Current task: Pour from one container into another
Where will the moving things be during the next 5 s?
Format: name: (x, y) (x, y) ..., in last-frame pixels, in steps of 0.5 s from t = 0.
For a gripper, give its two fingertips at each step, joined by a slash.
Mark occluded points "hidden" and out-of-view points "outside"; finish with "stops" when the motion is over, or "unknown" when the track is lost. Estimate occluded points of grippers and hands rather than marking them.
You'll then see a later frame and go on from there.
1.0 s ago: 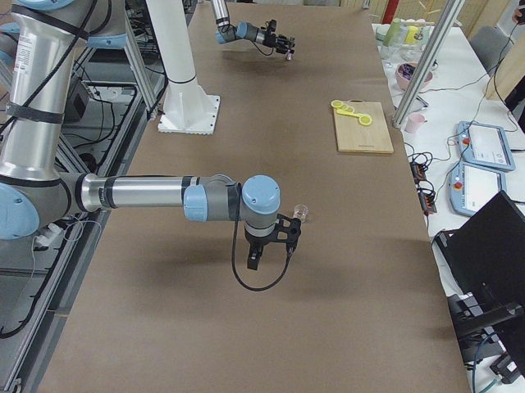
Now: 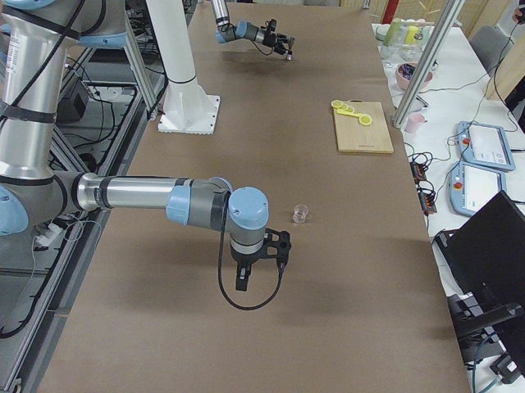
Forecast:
robot's left gripper: (292, 46)/(291, 55) (292, 43)/(291, 52) (291, 35)/(289, 44) (292, 26)/(289, 36) (298, 24)/(294, 34) (311, 24)/(306, 34) (314, 19)/(310, 27) outside/(315, 9) outside outside outside

